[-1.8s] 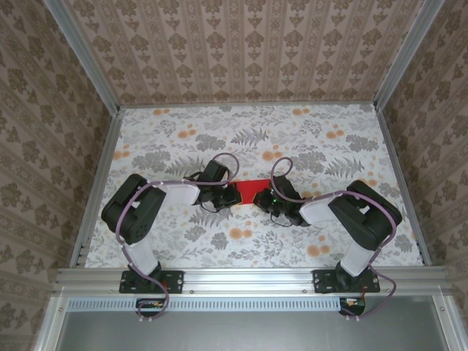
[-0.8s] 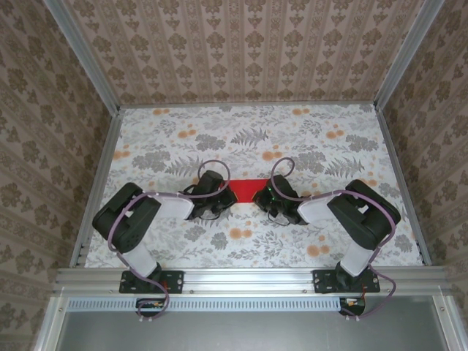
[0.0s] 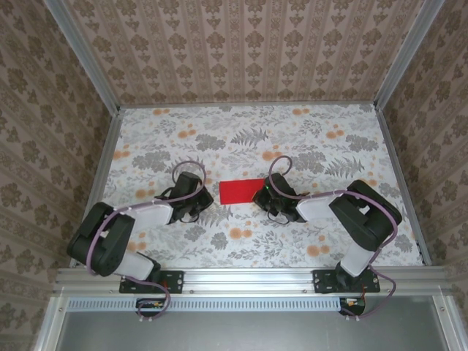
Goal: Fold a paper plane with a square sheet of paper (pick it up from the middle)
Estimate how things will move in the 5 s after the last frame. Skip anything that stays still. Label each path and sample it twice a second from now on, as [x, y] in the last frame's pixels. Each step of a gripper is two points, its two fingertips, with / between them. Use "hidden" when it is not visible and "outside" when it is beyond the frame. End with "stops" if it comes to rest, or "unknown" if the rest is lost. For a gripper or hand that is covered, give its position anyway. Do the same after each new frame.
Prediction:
red folded paper: [244, 191] [246, 192] [246, 195] [247, 199] [252, 203] [252, 203] [244, 203] [237, 204] stops
robot's left gripper: [209, 200]/[210, 199] [184, 188]/[192, 183] [176, 197]/[187, 189] [175, 198]/[188, 190] [182, 199]/[197, 191] [188, 200]/[203, 193] [188, 200]/[203, 193] [202, 202]/[214, 196] [219, 215]/[226, 211] [222, 222]/[230, 218] [224, 223]/[233, 219]
robot's right gripper: [255, 199]/[256, 199] [242, 184]/[243, 185] [226, 192]/[227, 192] [236, 214]/[238, 214] [255, 200]/[266, 200] [256, 192]/[268, 193] [244, 192]/[256, 190] [233, 191]/[242, 190] [236, 199]/[243, 199] stops

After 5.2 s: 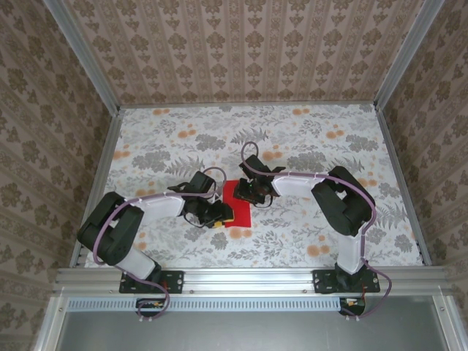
robot's left gripper: [225, 223]/[232, 219] [226, 218]/[232, 216] [232, 213]/[238, 210] [231, 211]/[240, 206] [234, 209]/[237, 207] [234, 210]/[236, 208] [234, 209]/[236, 208] [236, 208]/[238, 207] stops
robot's right gripper: [237, 197]/[244, 199] [237, 197]/[244, 199] [237, 196]/[243, 199] [244, 195]/[253, 198] [246, 205]/[254, 208] [240, 208]/[246, 210] [242, 207]/[242, 207] [245, 206]/[246, 206] stops

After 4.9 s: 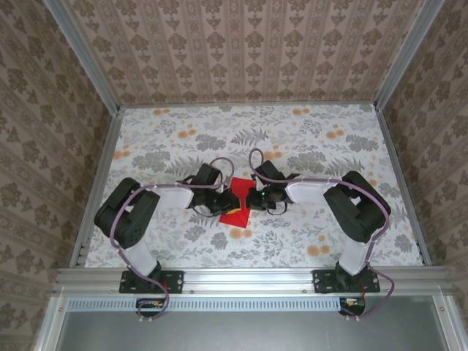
robot's left gripper: [238, 209]/[240, 208] [238, 209]/[240, 208] [238, 211]/[239, 210] [238, 211]/[239, 210] [236, 209]/[238, 208] [234, 206]/[236, 205] [228, 202]/[235, 199] [217, 195]/[226, 192] [225, 197]/[228, 197] [235, 203]/[237, 203] [235, 203]/[236, 203]

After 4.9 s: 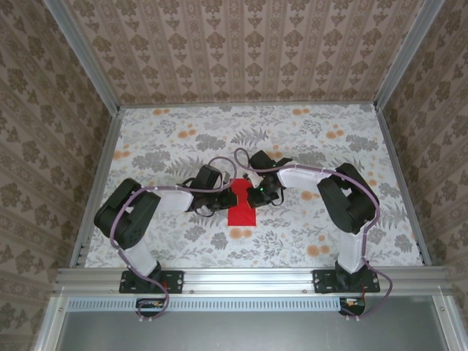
robot's left gripper: [235, 203]/[236, 203] [235, 203]/[235, 203] [235, 203]/[235, 203] [235, 202]/[236, 202] [235, 202]/[236, 202] [235, 202]/[236, 202] [236, 201]/[236, 201] [236, 201]/[236, 200] [235, 201]/[236, 201] [243, 207]/[244, 207] [245, 209]/[245, 209]
robot's right gripper: [252, 206]/[253, 205] [247, 202]/[248, 202] [243, 216]/[244, 216] [249, 218]/[249, 218] [251, 219]/[252, 219] [255, 219]/[256, 219] [254, 215]/[255, 216] [249, 216]/[250, 216] stops

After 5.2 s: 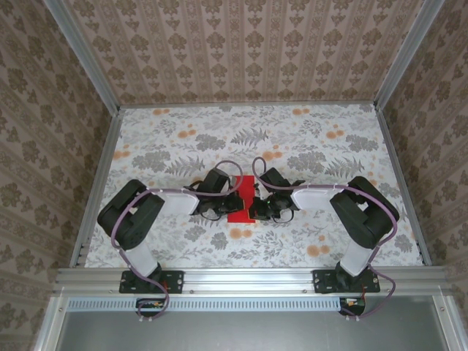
red folded paper: [241, 199] [241, 199] [241, 200] [241, 200] [241, 200] [241, 199] [242, 198] [238, 191] [218, 164] [210, 163] [230, 179]
robot's left gripper: [241, 207]/[242, 207] [229, 198]/[229, 198] [215, 186]/[221, 184] [223, 199]/[231, 196] [226, 201]/[235, 197] [232, 203]/[240, 199] [237, 202]/[241, 200] [237, 195]/[238, 195] [214, 163]/[215, 163] [216, 169]/[216, 169] [233, 184]/[235, 186]
robot's right gripper: [250, 218]/[250, 218] [250, 218]/[250, 218] [243, 202]/[251, 203] [244, 195]/[254, 196] [246, 199]/[247, 199] [251, 198]/[252, 199] [249, 193]/[257, 196] [267, 173]/[284, 178] [275, 182]/[297, 186] [288, 175]/[311, 181] [303, 174]/[326, 185]

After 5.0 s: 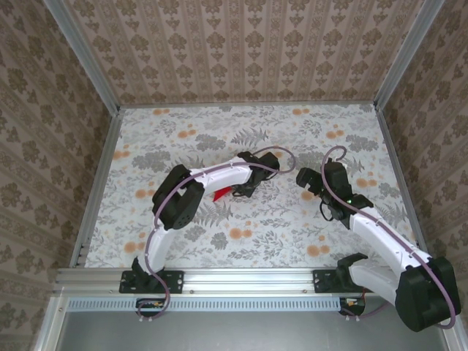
red folded paper: [230, 179] [233, 179] [234, 184] [235, 185] [237, 190] [242, 198] stops
robot's left gripper: [232, 184]/[235, 186] [239, 181]/[255, 187] [197, 176]/[221, 172] [165, 193]/[187, 182] [164, 197]/[185, 184] [177, 194]/[195, 184] [223, 188]/[229, 186] [237, 191]/[240, 189] [234, 191]/[236, 190] stops
robot's right gripper: [303, 174]/[326, 185] [300, 178]/[323, 188] [278, 179]/[296, 185] [213, 185]/[224, 186] [207, 197]/[217, 198] [222, 216]/[232, 215] [249, 200]/[262, 202] [259, 205]/[272, 210] [255, 209]/[266, 215] [253, 214]/[264, 219] [250, 217]/[260, 221]

